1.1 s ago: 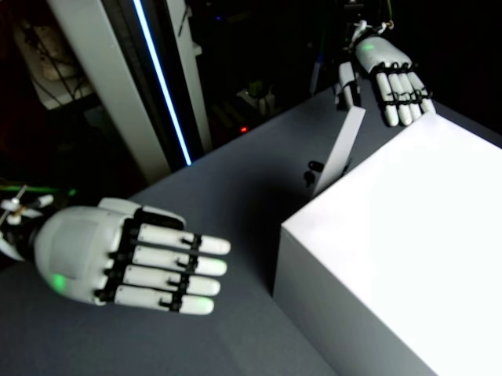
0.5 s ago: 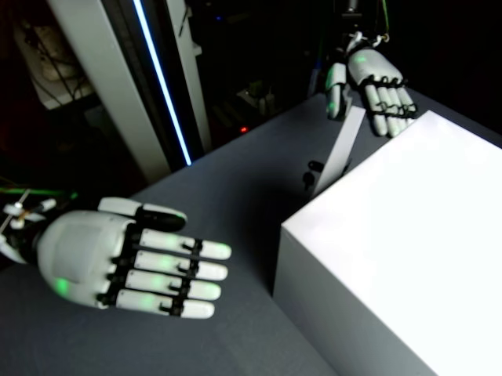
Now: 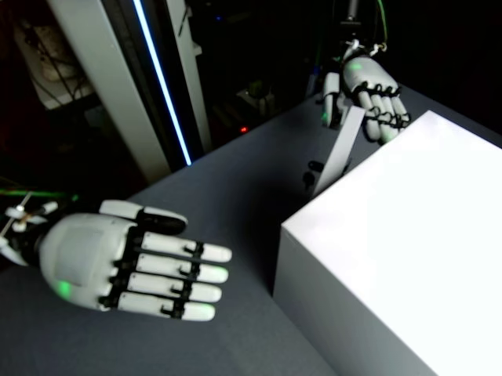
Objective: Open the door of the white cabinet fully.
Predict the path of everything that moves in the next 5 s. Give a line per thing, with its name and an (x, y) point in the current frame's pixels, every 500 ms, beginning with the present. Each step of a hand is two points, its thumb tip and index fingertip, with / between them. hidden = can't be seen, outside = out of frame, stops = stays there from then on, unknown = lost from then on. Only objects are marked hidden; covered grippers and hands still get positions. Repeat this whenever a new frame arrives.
white cabinet door: (325, 188) (325, 188) (317, 187) (310, 186) (291, 188) (257, 198) (231, 214) (227, 217) stops
left robot hand: (186, 225)/(231, 255) (186, 225)/(231, 255) (187, 225)/(231, 255) (187, 226)/(232, 255) (188, 226)/(233, 254) (189, 227)/(234, 254) (190, 229)/(233, 254) (189, 231)/(233, 256) (186, 234)/(230, 261) (177, 242)/(218, 273) (161, 229)/(198, 250)
right robot hand: (327, 125)/(373, 140) (322, 128)/(364, 144) (313, 129)/(349, 147) (303, 129)/(333, 150) (292, 134)/(311, 160) (272, 144)/(280, 167) (250, 149)/(246, 175) (238, 155)/(227, 180) (243, 152)/(235, 173) (293, 134)/(313, 154) (346, 99)/(402, 93)

